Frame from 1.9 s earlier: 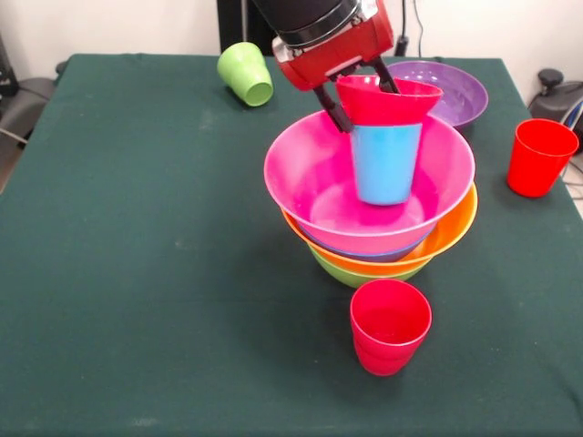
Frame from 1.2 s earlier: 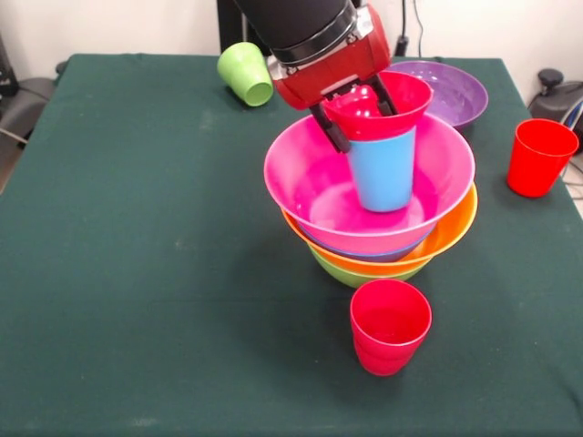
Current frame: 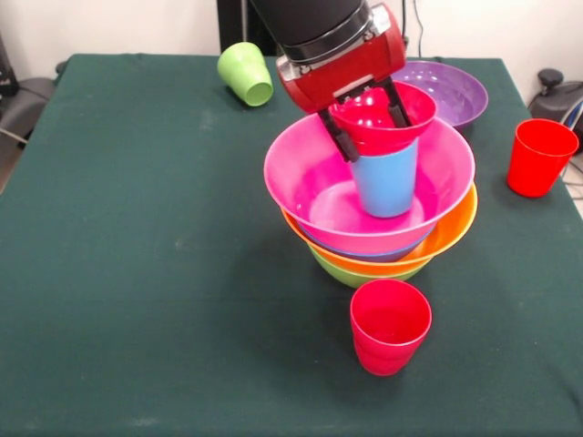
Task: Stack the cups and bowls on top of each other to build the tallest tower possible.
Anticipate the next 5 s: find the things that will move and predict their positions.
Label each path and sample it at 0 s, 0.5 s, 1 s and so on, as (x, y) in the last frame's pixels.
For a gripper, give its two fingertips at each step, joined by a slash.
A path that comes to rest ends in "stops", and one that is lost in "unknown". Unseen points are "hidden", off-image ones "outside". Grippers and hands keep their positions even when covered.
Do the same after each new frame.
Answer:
small red bowl: (383, 117) (399, 120) (394, 118) (404, 120) (406, 119) (396, 125) (380, 133) (302, 145) stops
light blue cup: (384, 176) (388, 179) (390, 177) (393, 178) (394, 178) (391, 182) (385, 188) (359, 180) stops
gripper: (402, 134)/(362, 153) (411, 133)/(372, 152) (419, 133)/(379, 153) (428, 132)/(388, 153) (435, 131)/(395, 152) (423, 138)/(382, 159) (378, 153)/(336, 173) (350, 153)/(307, 172) (357, 149)/(313, 169) (360, 146)/(316, 166) (348, 117)/(306, 138)

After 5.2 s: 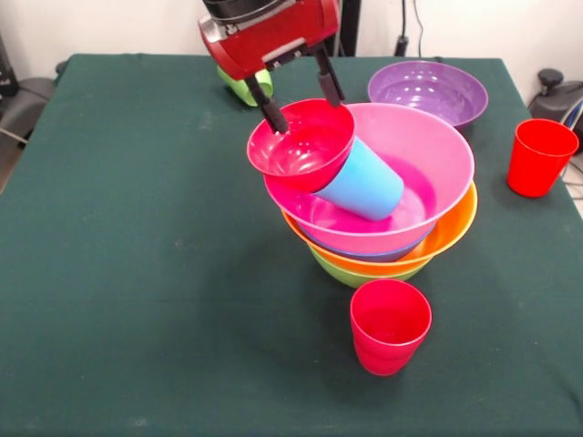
gripper: (338, 106)/(296, 126) (307, 101)/(275, 116) (281, 109)/(281, 109) (274, 118)/(274, 118) (273, 144)/(273, 144) (291, 155)/(291, 155) (322, 150)/(322, 150) (334, 148)/(334, 148) (317, 148)/(317, 148) (316, 146)/(316, 146) (328, 140)/(328, 140)

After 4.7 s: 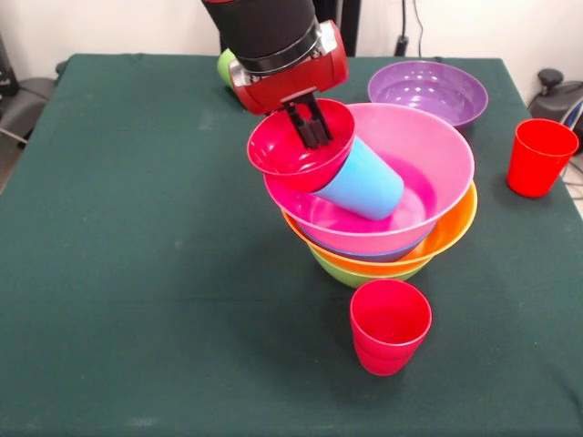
small red bowl: (302, 145) (308, 142) (326, 139) (343, 133) (343, 136) (341, 145) (336, 152) stops
light blue cup: (359, 180) (366, 175) (383, 171) (394, 170) (395, 171) (397, 174) stops
gripper: (324, 143)/(324, 143) (332, 140)/(332, 140) (359, 148)/(359, 148) (374, 150)/(374, 150) (377, 140)/(377, 140) (373, 115)/(373, 115) (381, 114)/(381, 114) (403, 129)/(403, 129) (379, 106)/(379, 106) (366, 80)/(366, 80) (347, 95)/(347, 95)

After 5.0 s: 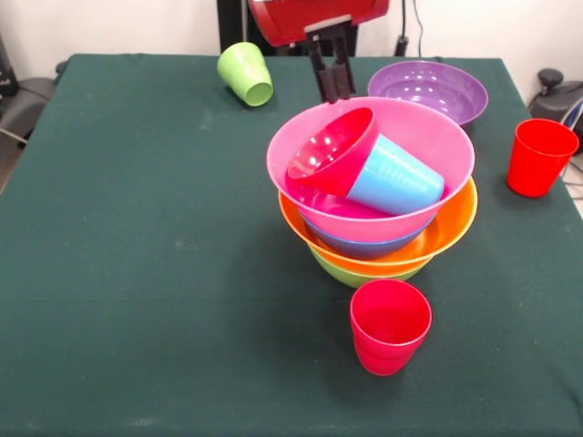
gripper: (347, 95)/(347, 95) (308, 113)/(308, 113) (304, 127)/(304, 127) (310, 158)/(310, 158) (339, 173)/(339, 173) (364, 172)/(364, 172) (373, 171)/(373, 171) (356, 165)/(356, 165) (309, 152)/(309, 152) (287, 145)/(287, 145) (297, 151)/(297, 151)

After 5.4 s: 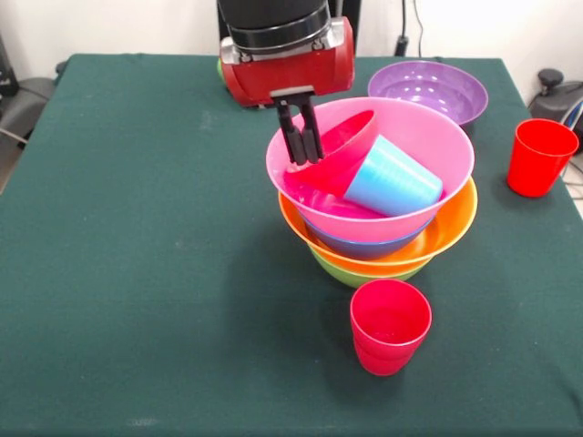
small red bowl: (333, 155) (335, 141) (338, 134) (339, 136) (335, 145) (333, 147) (333, 147) (333, 147) (335, 148) (339, 146) (342, 144)
gripper: (313, 160)/(313, 160) (334, 155)/(334, 155) (356, 146)/(356, 146) (348, 142)/(348, 142) (329, 127)/(329, 127) (324, 114)/(324, 114) (326, 115)/(326, 115) (332, 138)/(332, 138) (351, 167)/(351, 167) (360, 165)/(360, 165) (364, 164)/(364, 164)

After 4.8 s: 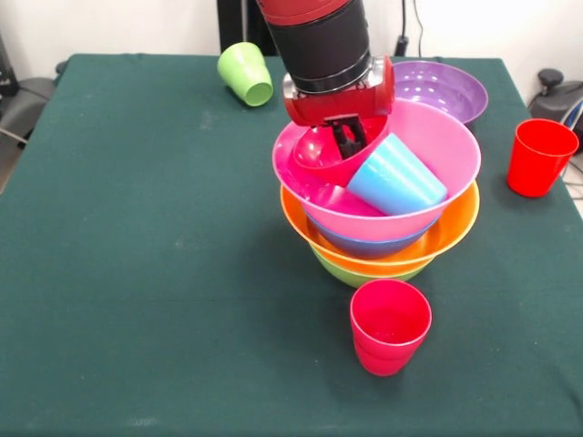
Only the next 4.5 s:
small red bowl: (342, 143) (342, 156) (348, 176) (362, 184) (380, 188) (352, 188) (335, 188) (330, 187) stops
light blue cup: (396, 177) (398, 182) (404, 193) (405, 198) (407, 198) (406, 187) (405, 182) (402, 181) (398, 179) (395, 177)
gripper: (363, 164)/(363, 164) (366, 177)/(366, 177) (375, 192)/(375, 192) (405, 177)/(405, 177) (431, 162)/(431, 162) (431, 156)/(431, 156) (433, 153)/(433, 153) (418, 154)/(418, 154) (371, 137)/(371, 137) (329, 128)/(329, 128)

